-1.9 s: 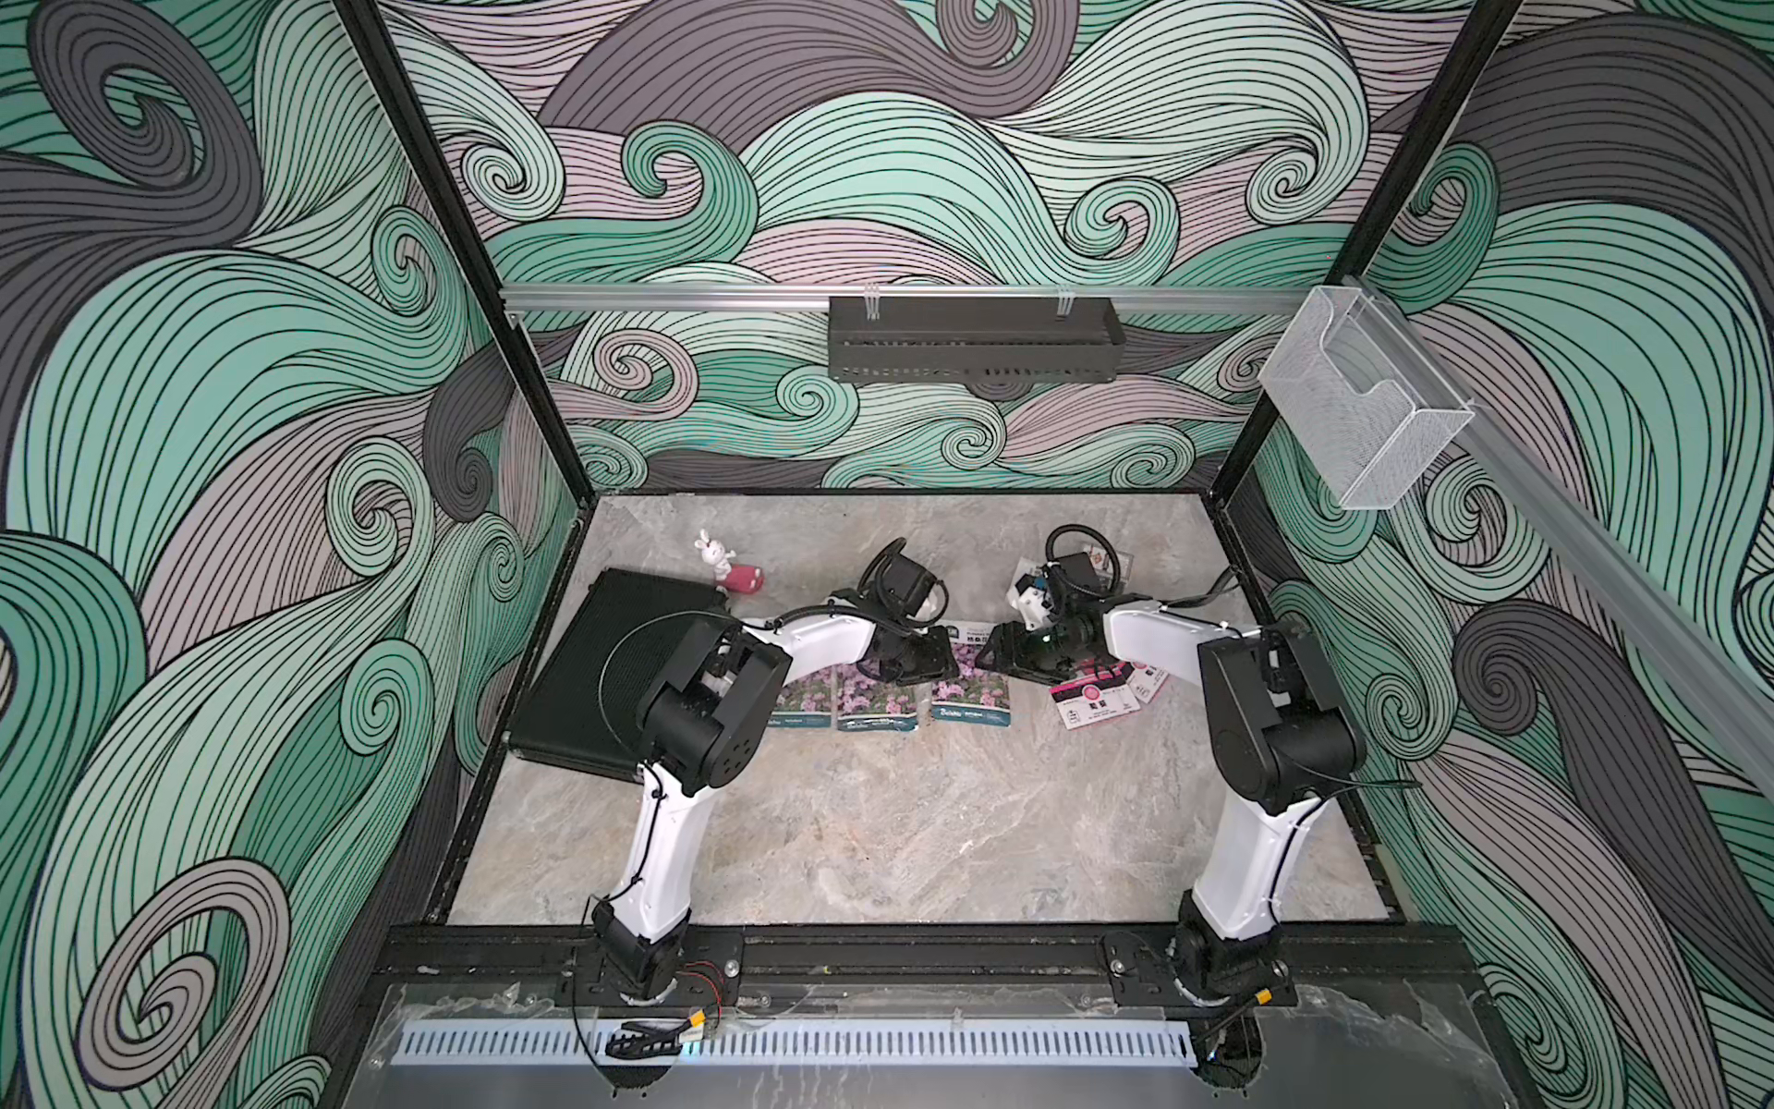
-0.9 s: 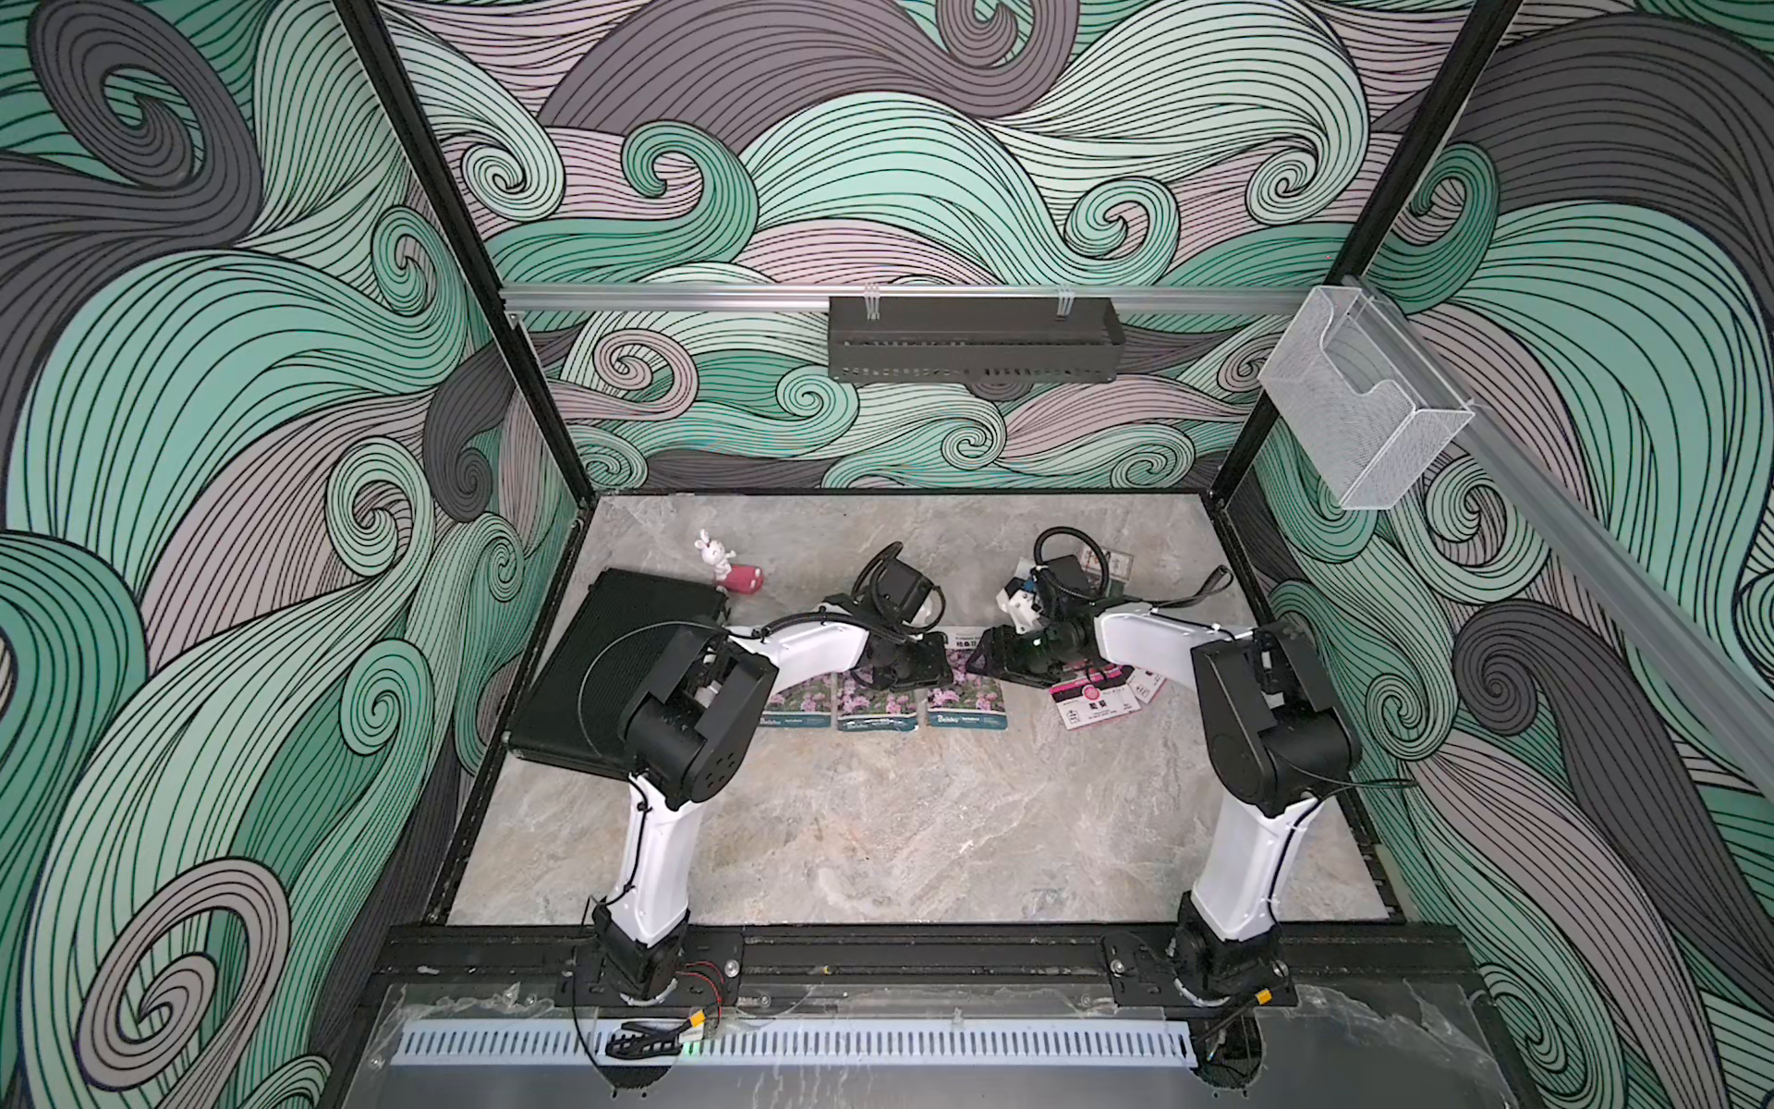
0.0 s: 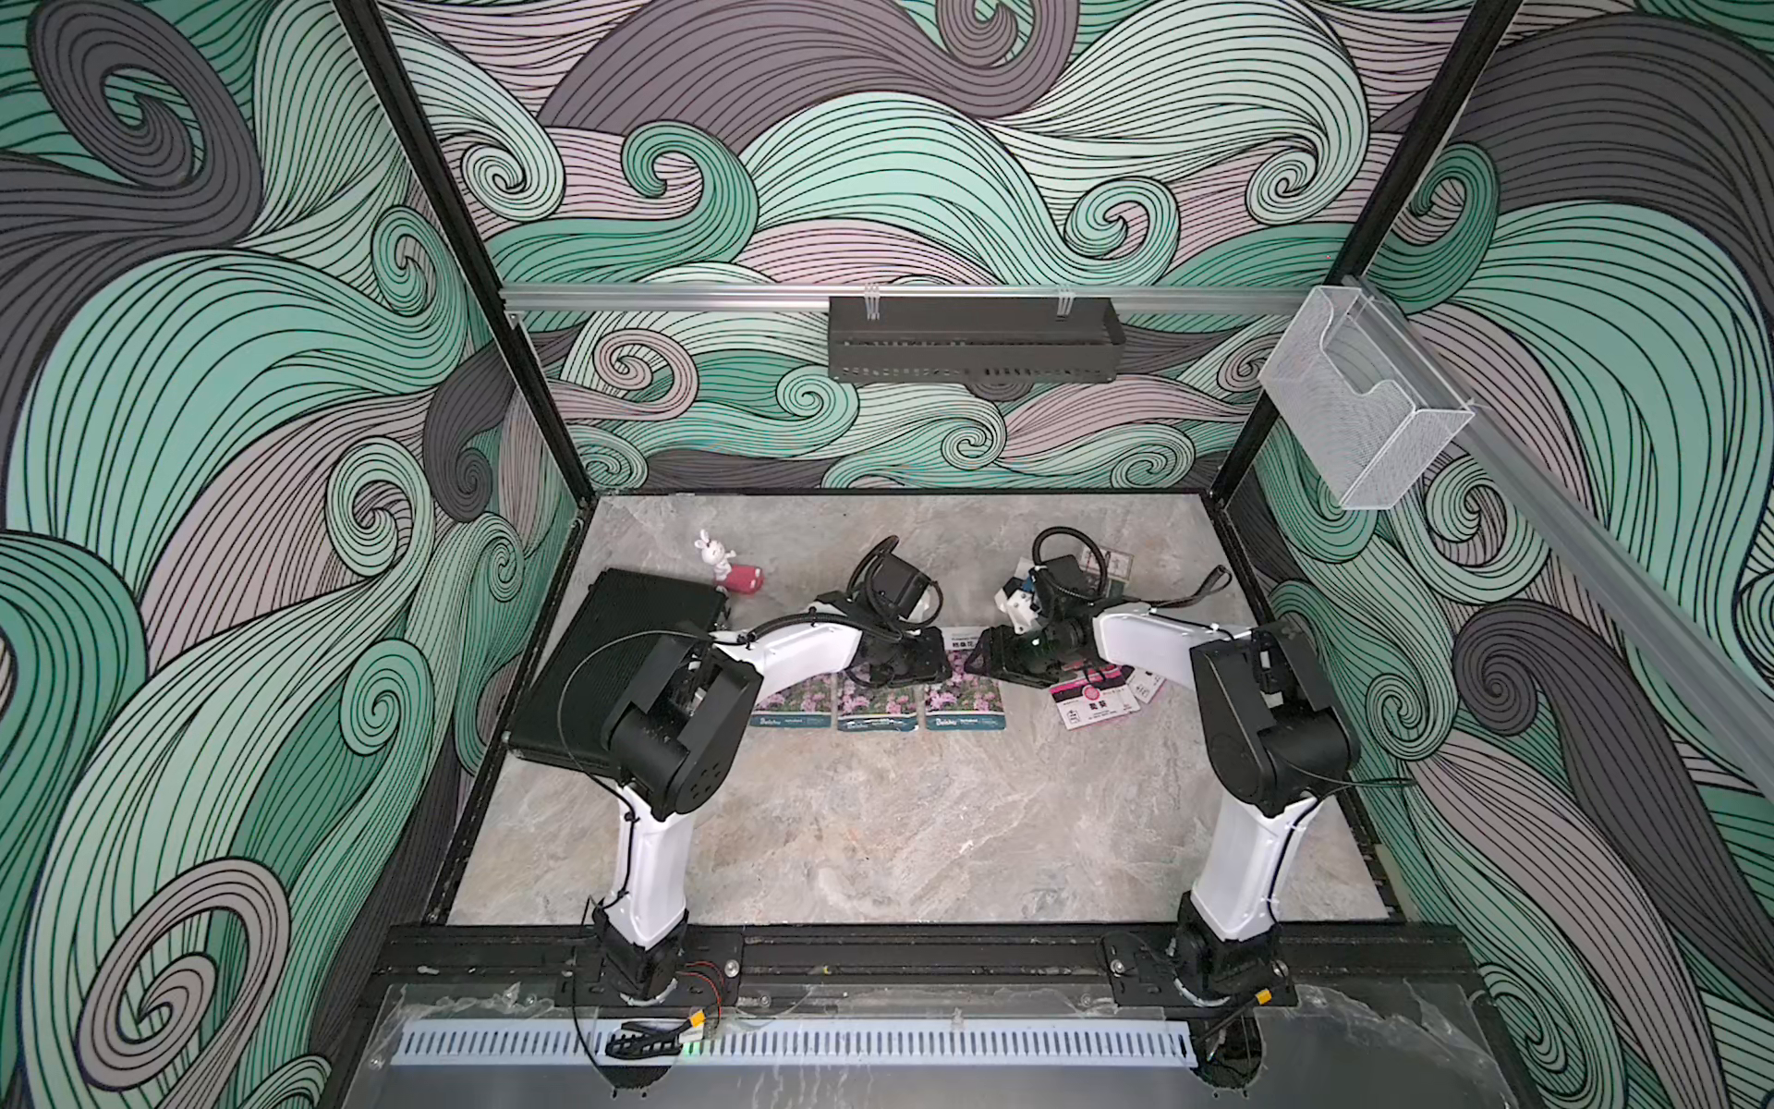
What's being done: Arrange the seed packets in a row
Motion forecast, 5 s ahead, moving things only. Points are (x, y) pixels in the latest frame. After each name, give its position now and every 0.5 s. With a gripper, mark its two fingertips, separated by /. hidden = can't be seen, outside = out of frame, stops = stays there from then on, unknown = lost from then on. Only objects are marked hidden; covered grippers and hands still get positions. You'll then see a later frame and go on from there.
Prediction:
robot's left gripper: (928, 677)/(950, 674) (929, 658)/(953, 656) (928, 658)/(951, 655) (926, 656)/(950, 654) (922, 653)/(946, 651) (935, 649)/(958, 647) (992, 664)/(1015, 663) (1003, 667)/(1025, 665) (996, 646)/(1018, 643) (991, 584)/(1012, 579) (953, 597)/(973, 591)
robot's right gripper: (965, 669)/(997, 676) (965, 666)/(997, 674) (963, 664)/(995, 671) (957, 668)/(989, 674) (977, 652)/(1010, 661) (1042, 594)/(1075, 609) (1089, 625)/(1123, 645) (1092, 655)/(1128, 671) (1087, 661)/(1111, 671) (1094, 665)/(1096, 666) (1087, 659)/(1088, 659)

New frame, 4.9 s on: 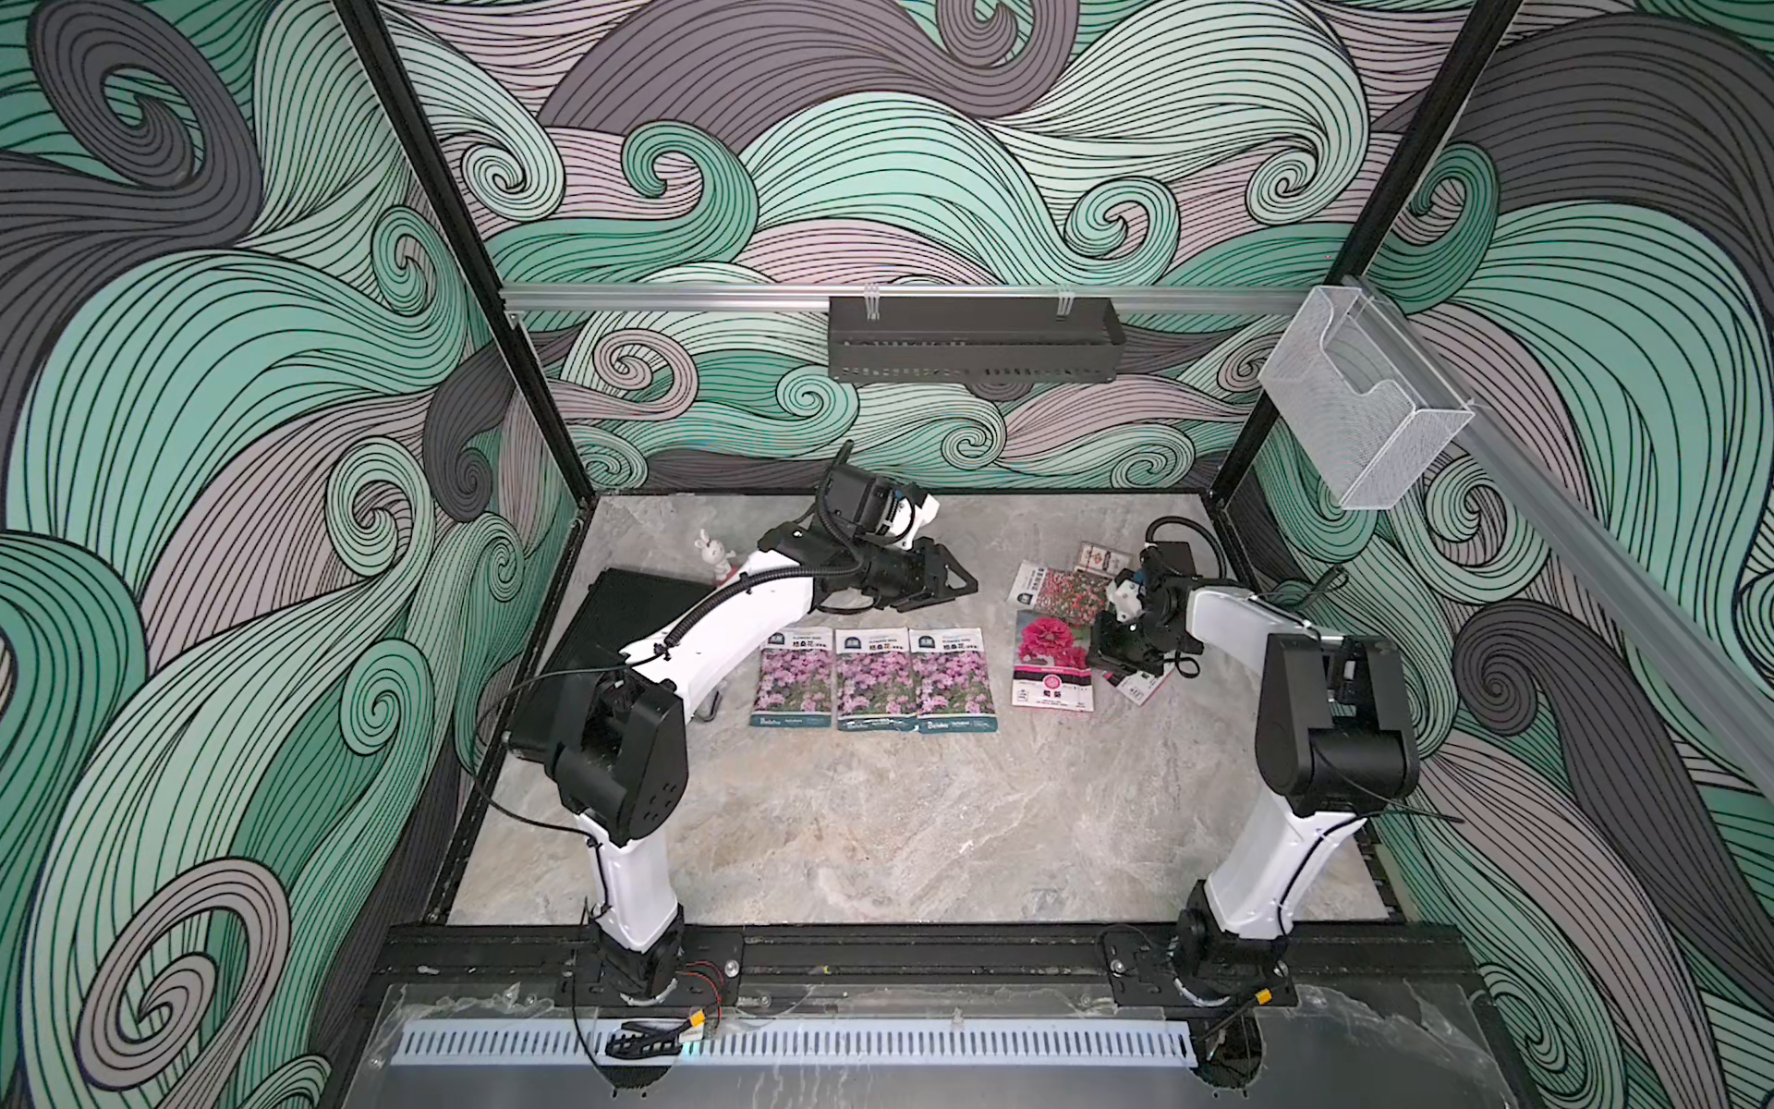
robot's right gripper: (1087, 661)/(1089, 662) (1082, 665)/(1084, 665) (1076, 669)/(1078, 669) (1066, 667)/(1068, 667) (1056, 667)/(1079, 669) (1055, 632)/(1088, 636) (1067, 613)/(1096, 631) (1060, 606)/(1085, 628) (1060, 611)/(1082, 633) (1057, 598)/(1069, 613) (1067, 569)/(1083, 587)

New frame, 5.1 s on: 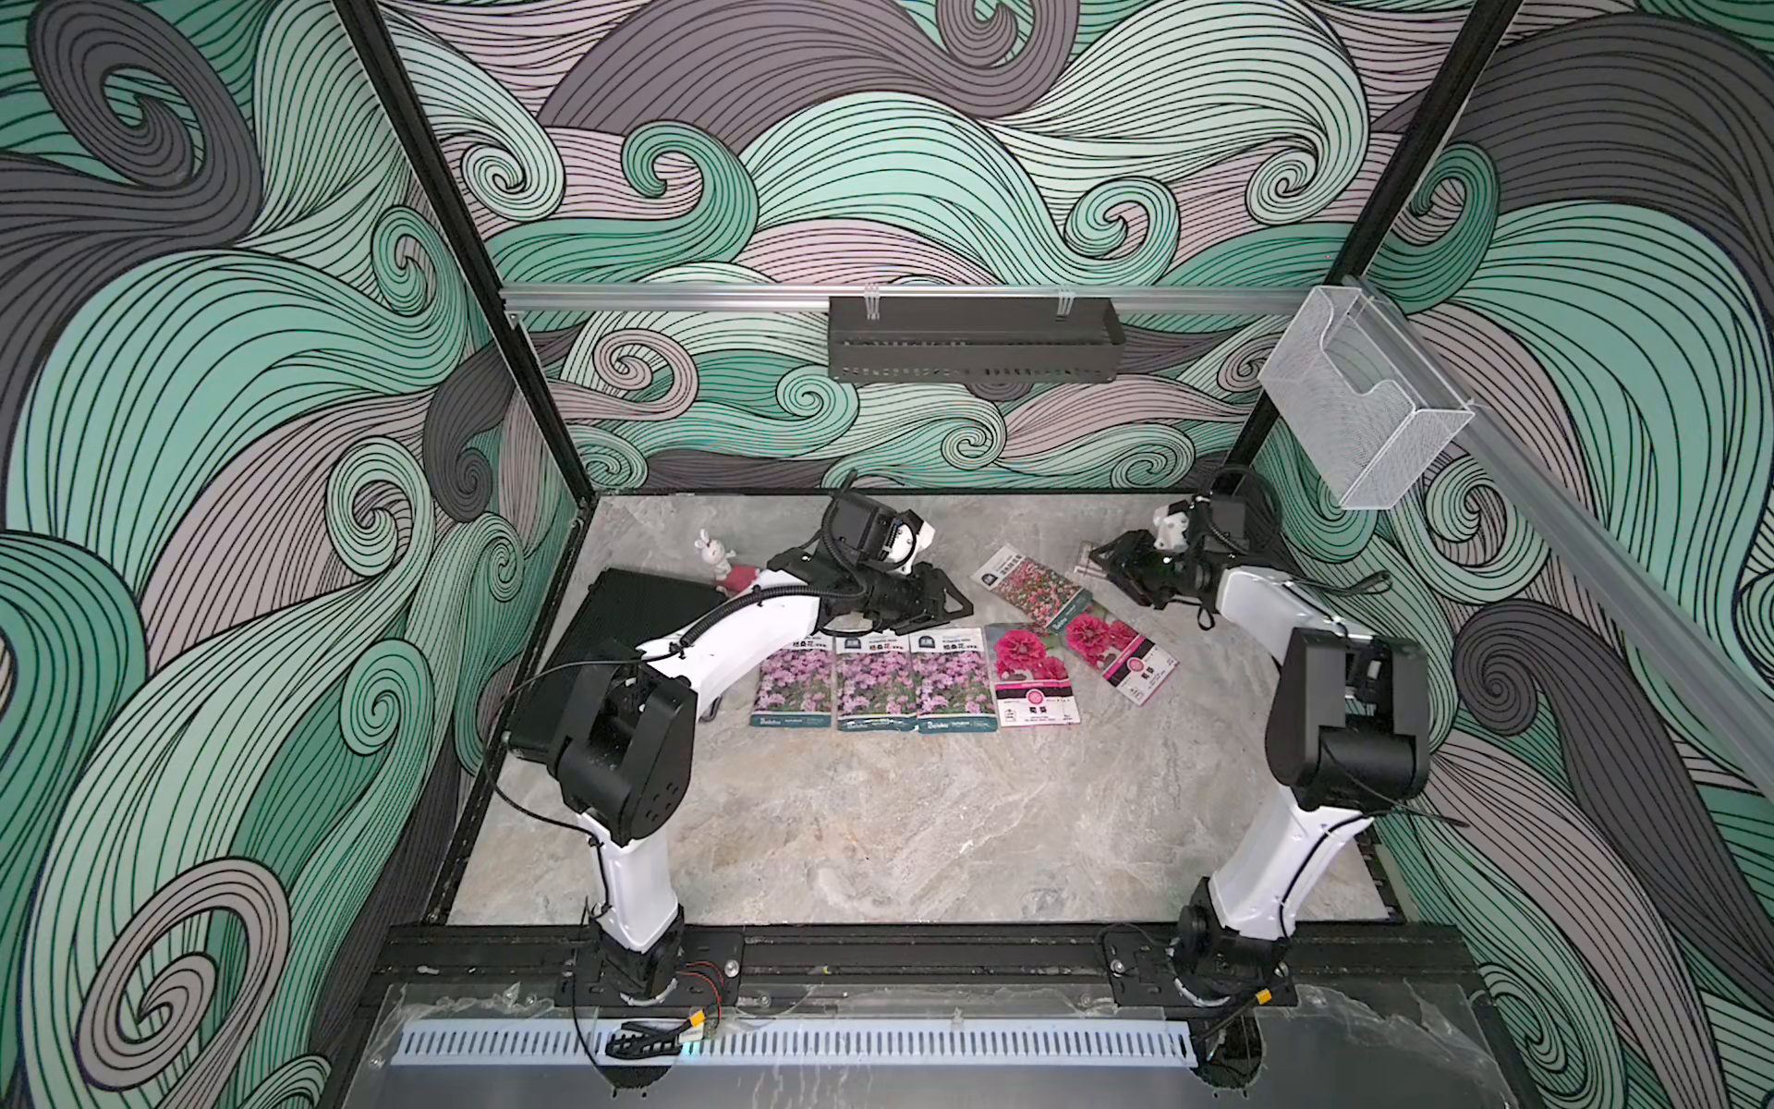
robot's left gripper: (950, 618)/(971, 611) (952, 629)/(974, 621) (958, 650)/(980, 644) (954, 652)/(978, 649) stops
robot's right gripper: (1091, 555)/(1108, 574) (1115, 603)/(1138, 623) (1128, 619)/(1157, 640) (1133, 624)/(1162, 645) (1133, 655)/(1163, 677) (1130, 662)/(1161, 683) (1089, 638)/(1123, 649) (1092, 661)/(1130, 666) (1093, 672)/(1131, 678) stops

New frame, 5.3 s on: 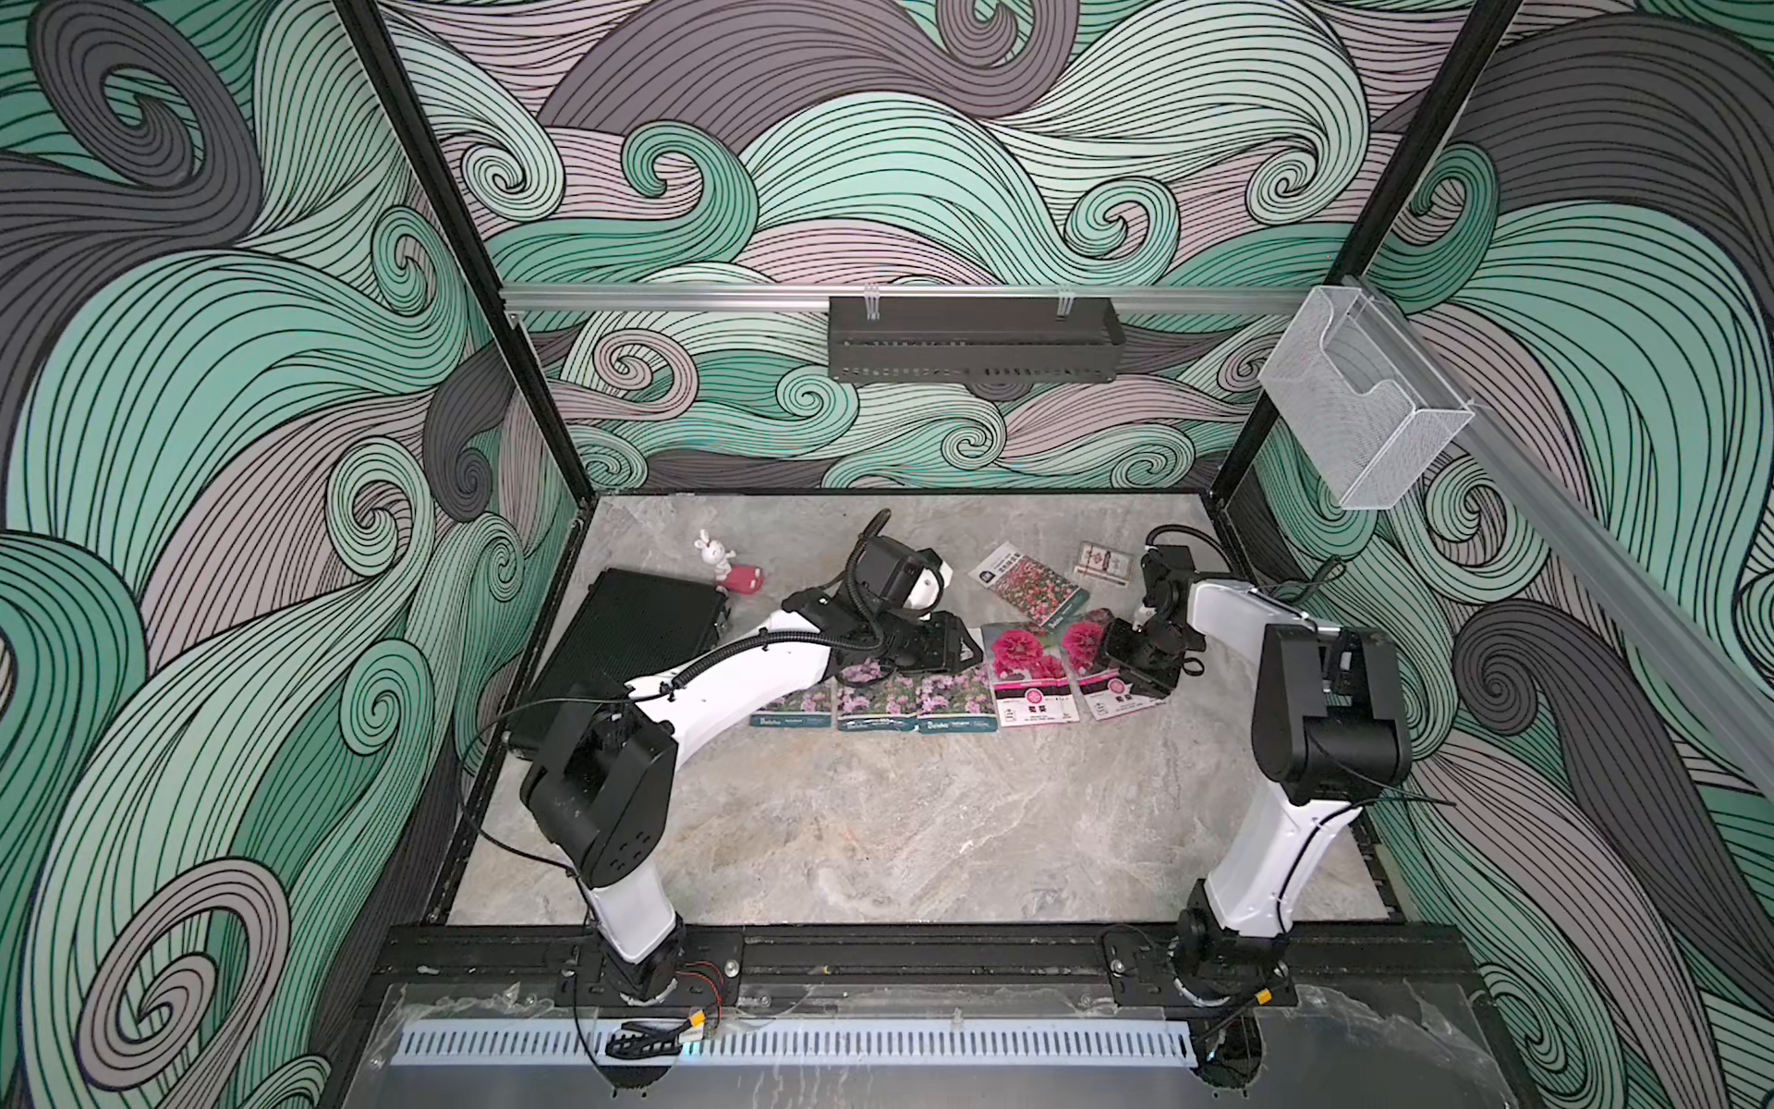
robot's left gripper: (956, 660)/(981, 658) (956, 660)/(981, 658) (959, 655)/(985, 653) (966, 641)/(992, 640) (965, 643)/(991, 641) (966, 643)/(992, 641) (966, 643)/(992, 642) (967, 644)/(993, 642) (987, 632)/(1014, 629) (1007, 606)/(1032, 598) (1006, 613)/(1028, 600)
robot's right gripper: (1092, 672)/(1129, 692) (1110, 641)/(1147, 666) (1111, 647)/(1148, 672) (1120, 646)/(1155, 672) (1122, 657)/(1156, 685) (1121, 657)/(1154, 684) (1120, 662)/(1153, 690) (1124, 665)/(1159, 692) (1126, 596)/(1161, 623) (1130, 566)/(1163, 592) (1127, 571)/(1160, 598)

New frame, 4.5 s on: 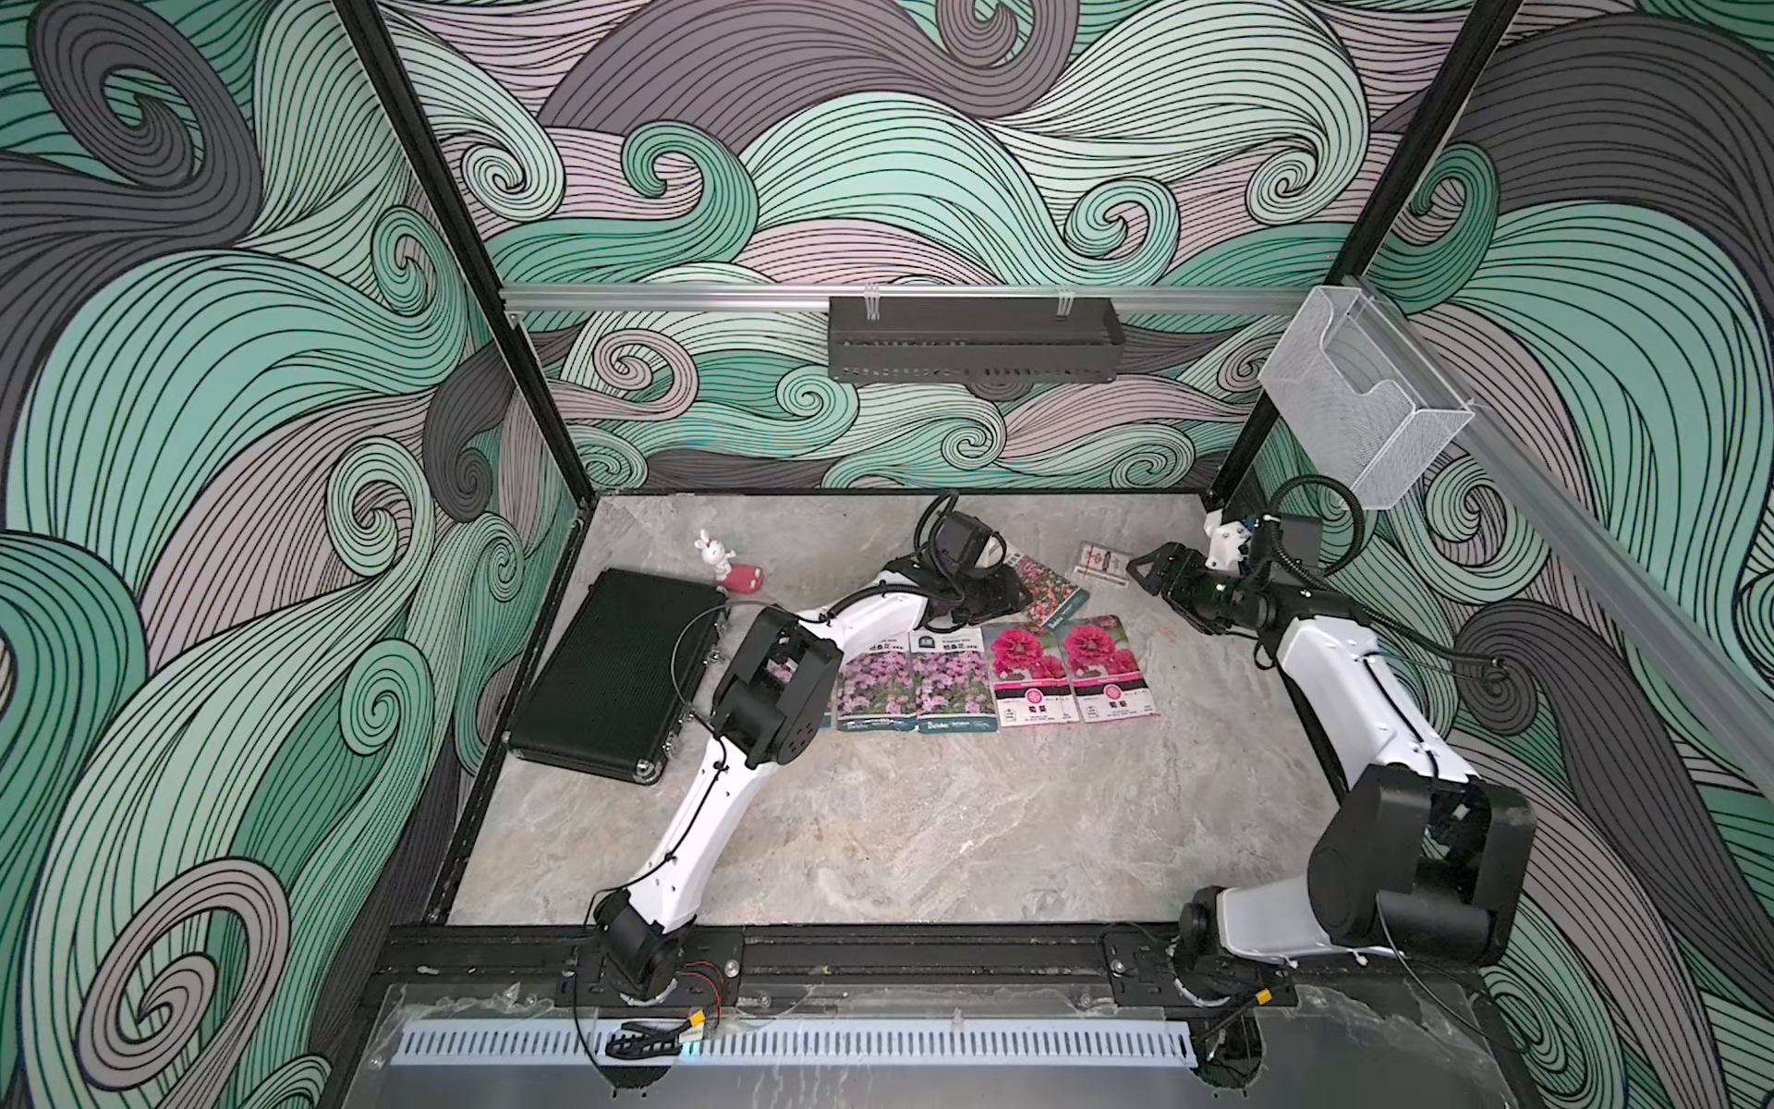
multicolored flower seed packet: (1031, 585) (1035, 585) (1039, 583) (1042, 575) (1042, 571) (1063, 525) (1041, 515) (1026, 537) (1037, 557) (1039, 559) (1042, 575)
robot's left gripper: (1007, 606)/(1032, 598) (1006, 613)/(1028, 600) (1015, 604)/(1032, 592) (1025, 594)/(1027, 592) (1026, 589)/(1028, 588) (1045, 552)/(1047, 551) (1031, 523)/(1032, 522) (999, 554)/(1000, 553) (1004, 572)/(1005, 571) stops
robot's right gripper: (1130, 566)/(1163, 592) (1127, 571)/(1160, 598) (1123, 576)/(1156, 602) (1113, 587)/(1146, 612) (1112, 587)/(1145, 612) (1110, 588)/(1144, 613) (1107, 584)/(1139, 611) (1092, 575)/(1110, 607) (1086, 562)/(1095, 593) (1062, 554)/(1069, 574) (1061, 570)/(1066, 576)

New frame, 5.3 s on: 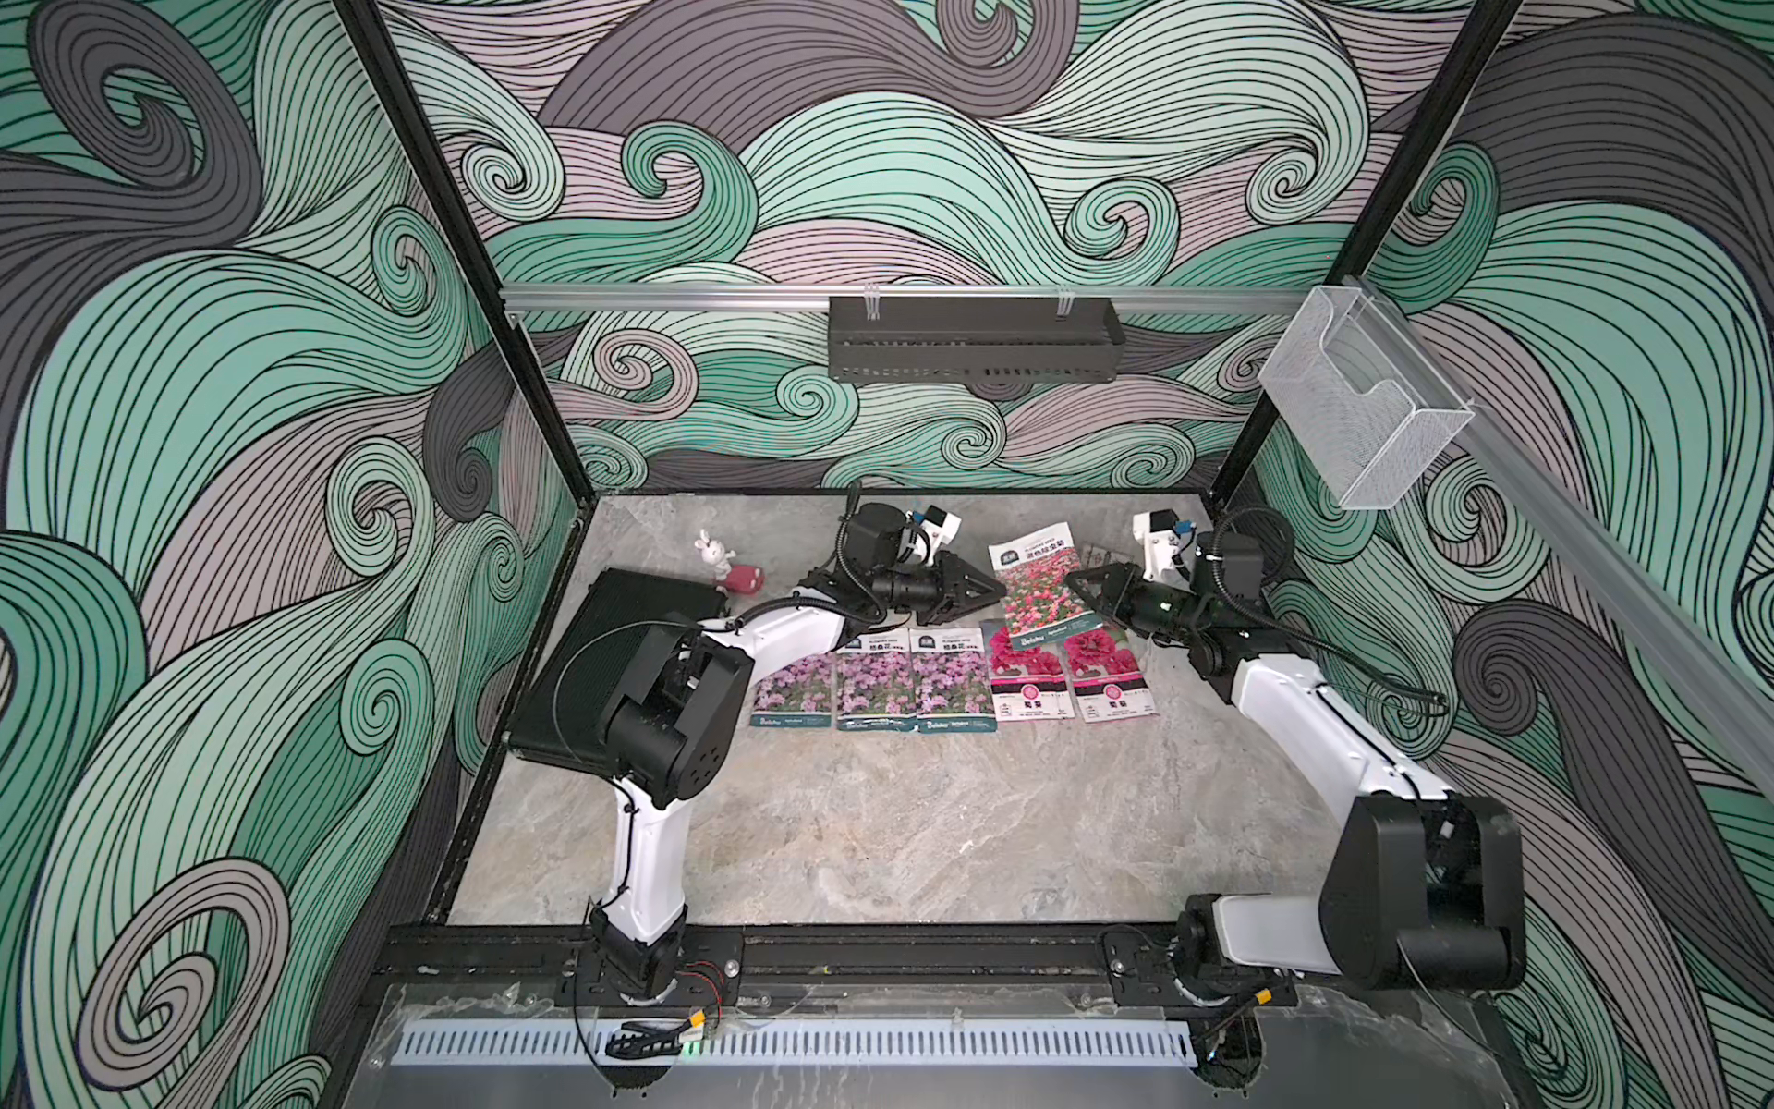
multicolored flower seed packet: (1045, 588) (1041, 674) (1039, 690) (1039, 690) (1039, 690) (1039, 690) (1044, 693) (1052, 674) (1060, 647) (1065, 618) (1067, 615)
robot's left gripper: (998, 598)/(1004, 592) (989, 605)/(997, 598) (991, 628)/(1007, 624) (972, 673)/(992, 673) (991, 670)/(1011, 672) (1003, 678)/(1023, 680) (1007, 681)/(1024, 683) (1018, 683)/(1020, 683) (1045, 614)/(1047, 614) (1030, 604)/(1031, 604) (1036, 598)/(1038, 597)
robot's right gripper: (1068, 577)/(1073, 581) (1087, 599)/(1103, 606) (1081, 658)/(1113, 675) (1070, 673)/(1100, 692) (1065, 672)/(1094, 691) (1064, 671)/(1093, 690) (1064, 670)/(1094, 689) (1068, 666)/(1097, 685) (1109, 627)/(1140, 647) (1109, 617)/(1124, 638) (1101, 610)/(1111, 629)

